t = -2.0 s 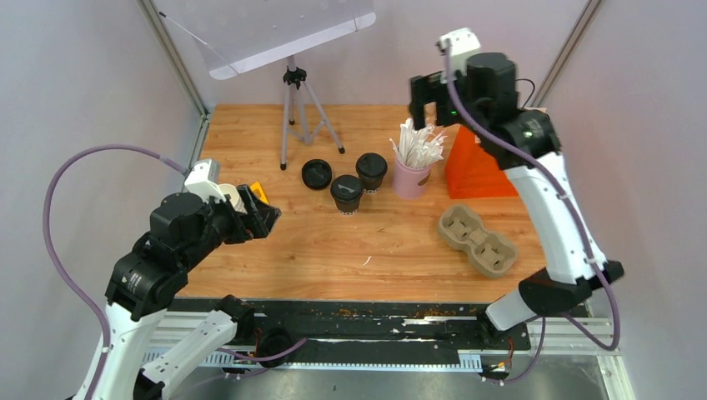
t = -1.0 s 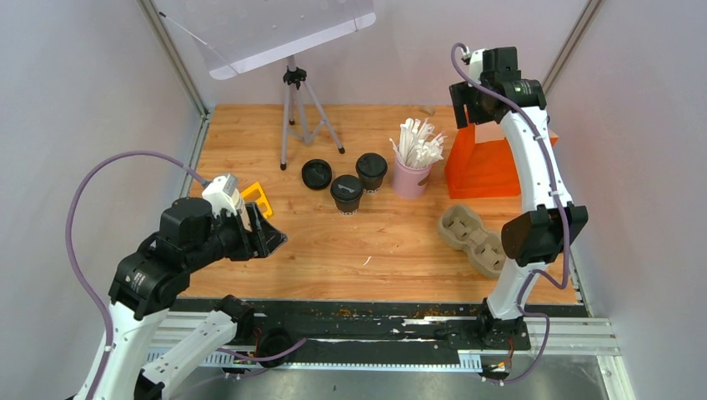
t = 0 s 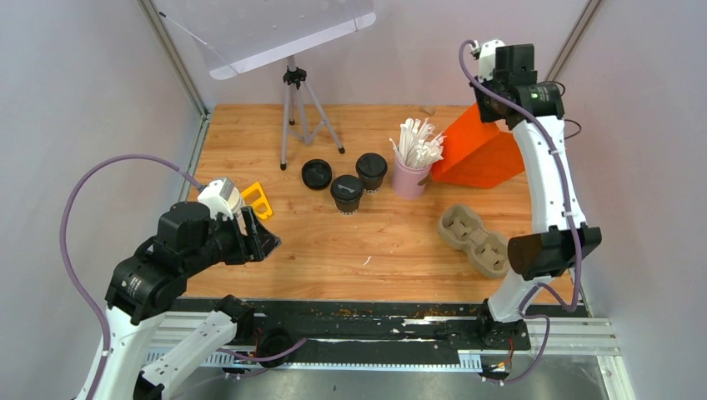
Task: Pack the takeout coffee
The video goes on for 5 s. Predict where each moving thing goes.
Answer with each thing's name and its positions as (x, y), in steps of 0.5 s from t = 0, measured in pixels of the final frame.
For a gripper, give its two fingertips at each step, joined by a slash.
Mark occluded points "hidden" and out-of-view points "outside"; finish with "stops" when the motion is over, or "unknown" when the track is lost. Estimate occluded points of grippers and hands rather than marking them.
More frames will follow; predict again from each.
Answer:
orange paper bag: (486, 147) (499, 115) (478, 160) (457, 205) (431, 236) (397, 243) (375, 234) stops
robot's left gripper: (257, 241)/(280, 240) (256, 242)/(279, 241) (253, 239)/(276, 238) (248, 234)/(273, 233) (252, 232)/(277, 228) (242, 225)/(267, 220) (244, 229)/(268, 224) (253, 223)/(279, 218) (278, 219)/(302, 213) (297, 222)/(319, 215) (309, 224)/(331, 216)
robot's right gripper: (487, 111)/(488, 111) (521, 87)/(523, 86) (490, 136)/(491, 136) (459, 194)/(460, 193) (439, 211)/(440, 210) (369, 221)/(370, 220) (340, 205)/(341, 205) (313, 200)/(337, 189) (356, 178)/(379, 165) (402, 181)/(428, 169) (404, 192)/(427, 183)

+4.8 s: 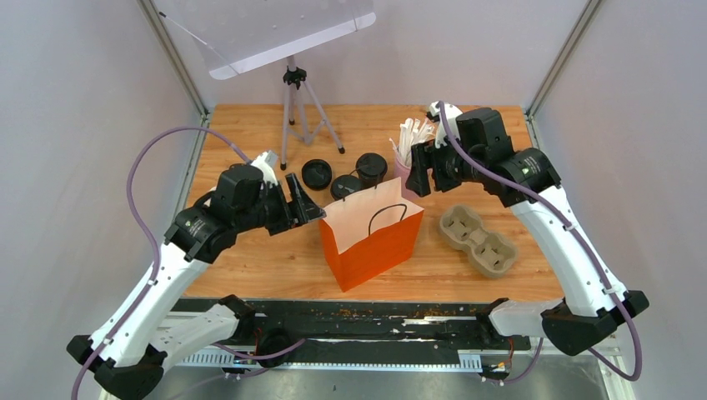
orange paper bag: (370, 235) (370, 235) (358, 239) (344, 243) (342, 242) (347, 242) (351, 243) (353, 243) (342, 244) stops
robot's left gripper: (302, 221)/(324, 213) (315, 231)/(334, 226) (313, 220)/(313, 220) (295, 223)/(298, 223) (287, 225)/(289, 225) (290, 224)/(295, 225) (285, 223)/(306, 225) (287, 223)/(308, 225) (295, 222)/(297, 222) (294, 217)/(307, 222) (279, 213)/(305, 222)
robot's right gripper: (407, 184)/(431, 175) (401, 199)/(422, 190) (398, 206)/(417, 198) (365, 221)/(389, 213) (394, 220)/(406, 216) (400, 220)/(401, 220) (386, 219)/(392, 217) (382, 219)/(401, 214) (398, 194)/(422, 185) (457, 200)/(482, 204) (466, 217)/(491, 231)

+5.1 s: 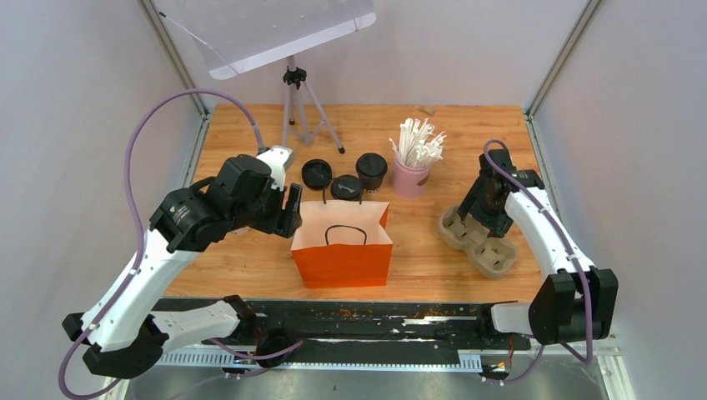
robot's left gripper: (275, 213)/(301, 222) (281, 221)/(303, 228) (295, 225)/(310, 230) (303, 223)/(318, 228) (291, 220)/(312, 225) (283, 222)/(304, 228) (279, 223)/(301, 228) stops
robot's right gripper: (464, 219)/(488, 233) (465, 227)/(485, 241) (469, 231)/(484, 241) (474, 233)/(486, 239) stops

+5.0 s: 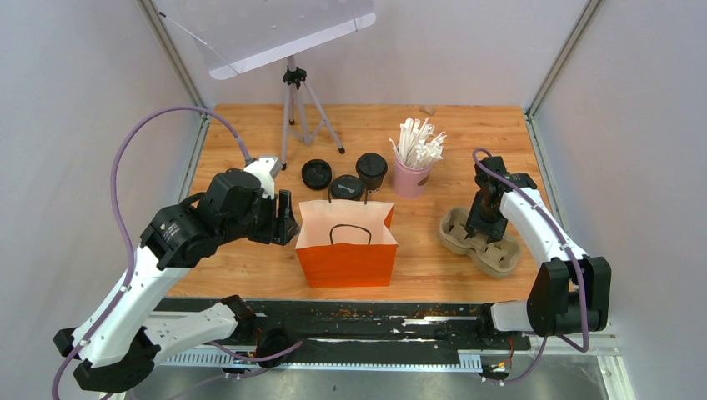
orange paper bag: (346, 243) (346, 243) (346, 243) (345, 242) (344, 241) (337, 241) (336, 241) (331, 242) (329, 243) (333, 243) (338, 243)
brown pulp cup carrier: (479, 240) (483, 235) (471, 199) (429, 180) (350, 183) (344, 184) (346, 188) (335, 192) stops
robot's left gripper: (278, 225)/(299, 229) (278, 225)/(299, 229) (278, 223)/(298, 227) (279, 220)/(300, 223) (279, 223)/(299, 224) (281, 225)/(300, 226) (271, 223)/(292, 223) (281, 227)/(292, 228) (288, 230)/(290, 230) stops
robot's right gripper: (473, 236)/(487, 240) (476, 231)/(490, 235) (481, 201)/(497, 207) (416, 174)/(429, 178) (348, 183)/(360, 186) (341, 184)/(352, 187) (346, 190)/(357, 193) (332, 195)/(342, 197) (329, 192)/(340, 194) (339, 173)/(350, 176) (329, 193)/(340, 196)

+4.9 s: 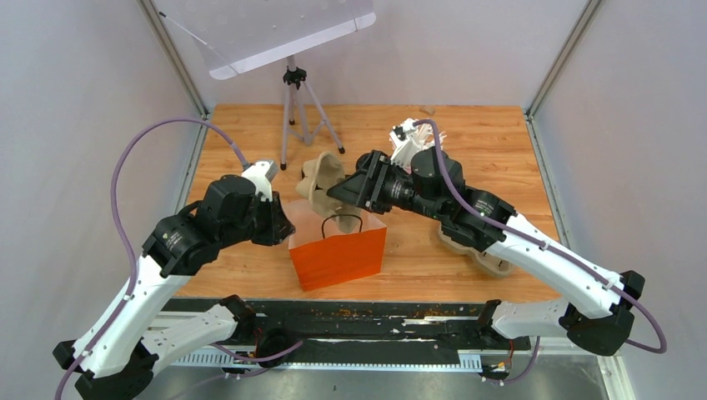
orange paper bag: (337, 243) (343, 241) (347, 239) (347, 240) (346, 237) (349, 234) (354, 233) (356, 232) stops
brown pulp cup carrier: (330, 193) (330, 203) (338, 202) (336, 204) (340, 208) (346, 213) (348, 218) (351, 222) (354, 231) (356, 241) (357, 242)
robot's left gripper: (292, 228)/(294, 228) (295, 227)/(296, 227) (297, 227)/(297, 227) (299, 226)/(299, 226) (299, 225)/(299, 225) (300, 225)/(300, 225) (306, 223)/(306, 223) (308, 218)/(311, 218) (298, 211)/(314, 211) (291, 211)/(310, 211) (299, 222)/(318, 222)
robot's right gripper: (330, 191)/(340, 194) (329, 203)/(340, 205) (336, 201)/(348, 201) (329, 195)/(341, 192) (337, 203)/(349, 197) (344, 210)/(357, 203) (349, 217)/(362, 210) (349, 218)/(363, 211) (351, 220)/(371, 210) (348, 202)/(367, 193) (368, 190)/(392, 180)

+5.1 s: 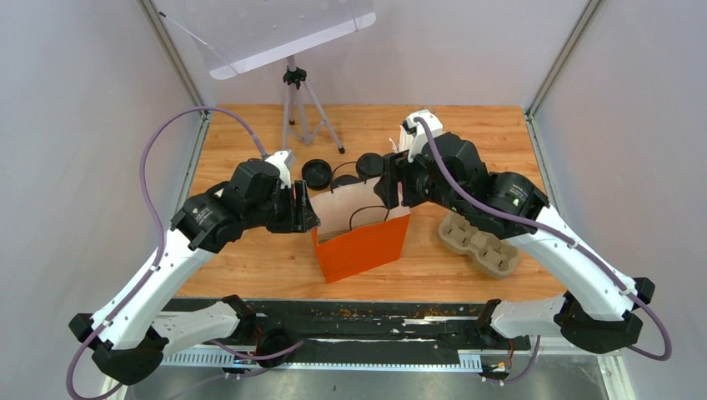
orange paper bag: (360, 230) (360, 230) (345, 239) (329, 248) (313, 253) (302, 256) stops
brown pulp cup carrier: (357, 242) (357, 242) (344, 250) (331, 258) (317, 262) (307, 265) stops
robot's left gripper: (300, 222)/(319, 222) (301, 223)/(318, 224) (299, 228)/(299, 228) (276, 238)/(276, 238) (257, 231)/(257, 231) stops
robot's right gripper: (377, 187)/(400, 179) (392, 200)/(412, 193) (397, 195)/(421, 189) (385, 182)/(411, 176) (355, 167)/(380, 158) (340, 180)/(367, 167) (332, 187)/(357, 170) (335, 193)/(360, 175) (336, 194)/(359, 177) stops

